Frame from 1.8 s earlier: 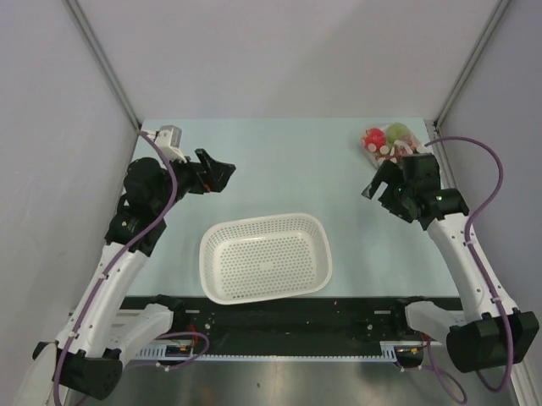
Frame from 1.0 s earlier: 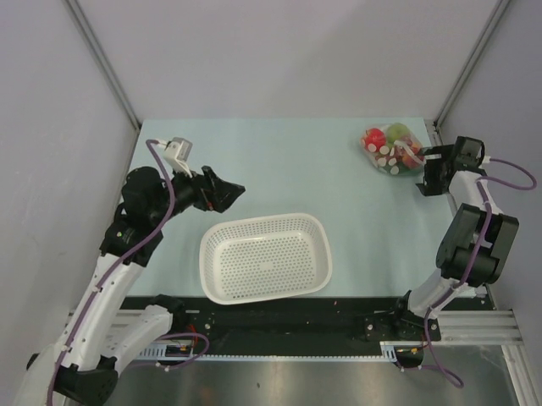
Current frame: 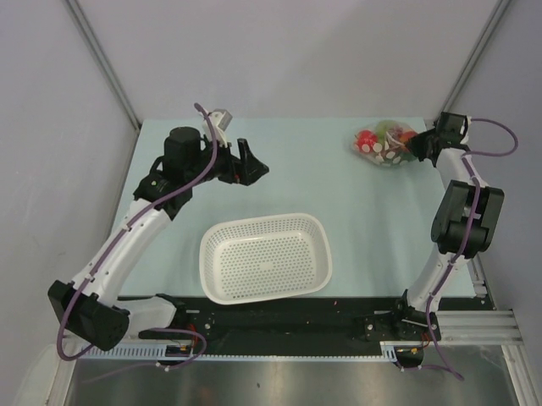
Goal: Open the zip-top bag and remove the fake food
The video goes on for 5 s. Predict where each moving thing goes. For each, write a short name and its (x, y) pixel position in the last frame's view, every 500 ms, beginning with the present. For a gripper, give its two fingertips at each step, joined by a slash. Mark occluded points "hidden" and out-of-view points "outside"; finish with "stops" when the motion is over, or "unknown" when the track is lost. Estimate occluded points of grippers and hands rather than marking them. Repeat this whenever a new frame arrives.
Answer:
clear polka-dot zip-top bag: (384, 143) (369, 146) (353, 151) (348, 154) (348, 152) (353, 151) (351, 151) (351, 151) (346, 150) (343, 154) (339, 156)
dark green toy cucumber: (391, 154) (378, 155) (364, 157) (360, 158) (360, 156) (369, 151) (368, 151) (367, 153) (358, 150) (351, 153) (346, 155)
yellow-orange toy fruit: (406, 140) (384, 137) (365, 138) (359, 141) (357, 140) (360, 140) (358, 141) (357, 142) (357, 140) (361, 145) (357, 146)
robot's left gripper: (245, 163)/(268, 169) (319, 139)/(341, 149) (338, 135)/(360, 134) (339, 148)/(358, 142) (338, 147)/(341, 145) (337, 140)/(337, 140) (334, 140)/(334, 140) (334, 141)/(334, 141) (317, 139)/(336, 138) (346, 119)/(361, 125) (356, 122)/(365, 121)
robot's right gripper: (407, 144)/(407, 144) (386, 134)/(386, 134) (365, 141)/(365, 141) (358, 146)/(359, 146) (357, 136)/(357, 140) (405, 132)/(409, 152) (394, 143)/(398, 153) (393, 138)/(394, 141) (383, 135)/(383, 135) (363, 128)/(363, 128) (358, 131)/(358, 131)

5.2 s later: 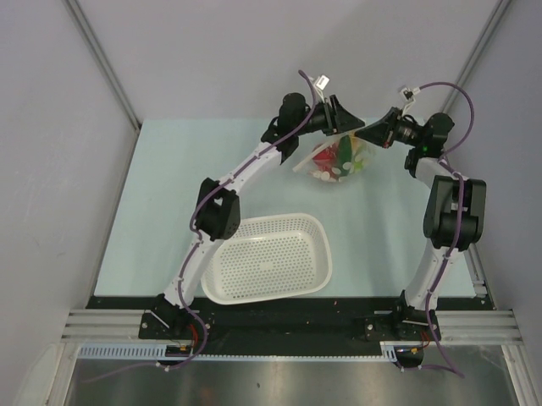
clear polka-dot zip-top bag: (337, 156) (337, 156) (337, 156) (337, 157) (337, 157) (337, 158) (338, 159) (339, 159) (341, 159) (350, 156) (355, 160)
dark green toy cucumber: (344, 155) (343, 155) (344, 155) (345, 156) (346, 156) (346, 158) (345, 159) (344, 159) (346, 159) (359, 153) (366, 155)
yellow-orange toy fruit: (354, 145) (352, 145) (352, 145) (352, 145) (353, 145) (354, 145) (354, 146) (356, 147) (359, 147) (371, 143) (374, 145)
robot's left gripper: (356, 124)/(363, 122) (358, 119)/(360, 118) (358, 120)/(358, 120) (356, 122)/(356, 122) (352, 124)/(352, 124) (352, 127)/(352, 127) (352, 127)/(352, 127) (352, 127)/(352, 127) (350, 128)/(350, 128) (336, 142)/(336, 142) (335, 149)/(335, 149)
robot's right gripper: (355, 134)/(355, 134) (353, 134)/(353, 134) (354, 133)/(354, 133) (355, 132)/(355, 131) (357, 126)/(357, 126) (363, 113)/(364, 114) (356, 122)/(357, 123) (353, 124)/(353, 124) (356, 122)/(356, 122) (387, 112)/(387, 112) (388, 107)/(395, 119)

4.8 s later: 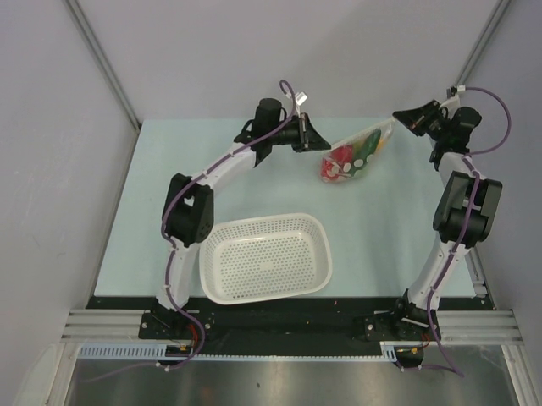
clear polka-dot zip-top bag: (355, 155) (354, 165) (354, 170) (354, 172) (355, 172) (355, 172) (373, 164) (391, 165) (390, 171) stops
dark green toy cucumber: (365, 151) (367, 160) (369, 167) (371, 171) (369, 164) (372, 165) (381, 158) (383, 160) (380, 169) stops
yellow-orange toy fruit: (378, 141) (370, 149) (368, 153) (371, 156) (364, 154) (365, 155) (375, 145) (380, 146) (377, 156) stops
robot's left gripper: (329, 147)/(329, 147) (346, 154)/(346, 154) (358, 166)/(358, 166) (365, 185)/(365, 185) (374, 188)/(374, 188) (374, 188)/(374, 188) (369, 176)/(381, 175) (352, 154)/(365, 149) (341, 162)/(354, 155) (347, 157)/(359, 151) (359, 159)/(360, 158)
robot's right gripper: (395, 114)/(395, 114) (388, 103)/(402, 123) (380, 149)/(394, 171) (382, 159)/(384, 163) (374, 154)/(378, 160) (389, 154)/(391, 157) (387, 146)/(387, 146) (383, 133)/(383, 133) (378, 143)/(378, 143) (378, 141)/(378, 141) (382, 139)/(382, 139)

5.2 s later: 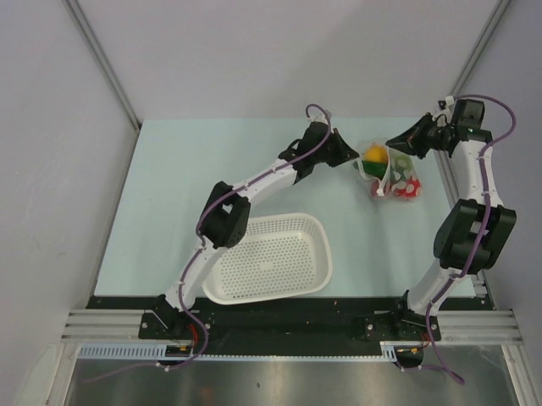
clear polka-dot zip-top bag: (388, 170) (386, 163) (375, 166) (374, 166) (374, 166) (373, 168) (373, 170) (375, 173) (378, 170) (384, 170) (367, 180)
dark green toy cucumber: (378, 169) (391, 159) (371, 160) (370, 163) (372, 165) (370, 170) (368, 173) (370, 173) (373, 167) (373, 165) (360, 149)
yellow-orange toy fruit: (376, 156) (378, 146) (366, 150) (367, 151) (366, 151) (363, 151) (362, 154) (366, 155) (372, 156) (367, 168) (355, 167)
robot's left gripper: (357, 155)/(357, 155) (363, 135)/(363, 135) (341, 138)/(347, 130) (350, 152)/(369, 144) (360, 160)/(369, 152) (353, 172)/(365, 159) (349, 177)/(361, 163) (356, 168)/(361, 161) (362, 158)/(366, 153) (370, 159)/(375, 156) (352, 138)/(359, 137)
robot's right gripper: (387, 144)/(387, 144) (399, 141)/(399, 141) (387, 143)/(387, 143) (382, 136)/(382, 136) (380, 137)/(380, 137) (373, 138)/(373, 138) (371, 141)/(371, 141) (370, 143)/(370, 143) (379, 143)/(379, 143) (381, 135)/(381, 135) (390, 137)/(390, 137)

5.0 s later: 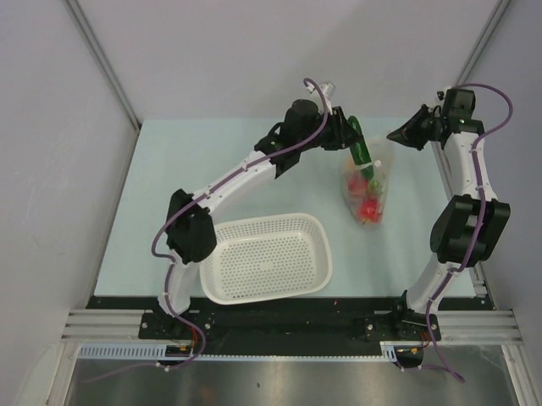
clear polka-dot zip-top bag: (368, 180) (365, 180) (370, 176) (371, 172) (382, 169) (384, 172) (380, 177) (375, 178) (374, 180) (374, 182) (374, 185)
dark green toy cucumber: (361, 149) (319, 183) (293, 246) (293, 263) (290, 256) stops
yellow-orange toy fruit: (355, 167) (356, 170) (369, 167) (371, 163) (385, 159) (385, 161) (380, 161) (372, 166) (370, 166) (370, 168) (370, 173)
robot's left gripper: (355, 138)/(362, 137) (313, 171)/(321, 171) (292, 232)/(299, 233) (288, 236)/(307, 240) (356, 163)/(365, 164) (379, 160)/(383, 159) (374, 146)/(381, 145) (372, 158)/(375, 158) (354, 169)/(373, 167) stops
robot's right gripper: (389, 137)/(389, 137) (393, 139)/(393, 139) (399, 134)/(399, 134) (399, 133)/(399, 133) (403, 129)/(403, 129) (395, 134)/(395, 134) (388, 149)/(388, 149) (386, 144)/(386, 144) (383, 146)/(383, 146) (381, 149)/(381, 149) (379, 152)/(379, 152)

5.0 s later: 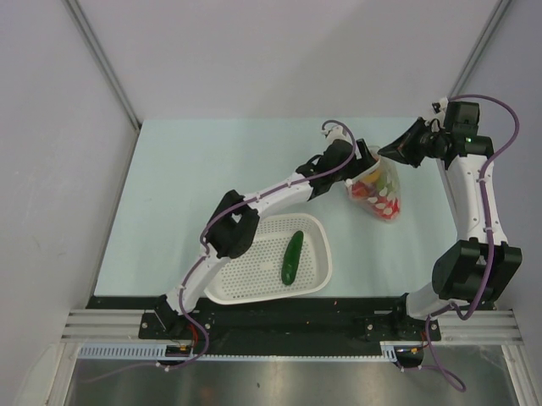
clear polka-dot zip-top bag: (374, 185) (375, 185) (375, 181) (373, 173) (371, 174) (367, 179) (364, 180) (362, 180) (362, 183) stops
yellow-orange toy fruit: (370, 173) (373, 177) (375, 174) (375, 162) (378, 158) (377, 159) (373, 160) (370, 163) (375, 164) (378, 167) (373, 167)
robot's left gripper: (353, 170)/(375, 163) (360, 172)/(374, 168) (366, 169)/(381, 166) (372, 154)/(382, 150) (369, 157)/(376, 150) (371, 155)/(378, 146) (362, 168)/(377, 156) (362, 168)/(380, 159) (362, 160)/(380, 151) (364, 175)/(378, 170) (358, 177)/(379, 171)
robot's right gripper: (379, 152)/(379, 152) (382, 152)/(382, 152) (395, 147)/(395, 147) (402, 141)/(402, 141) (397, 152)/(397, 152) (392, 156)/(392, 156) (386, 154)/(386, 154) (383, 154)/(383, 154) stops

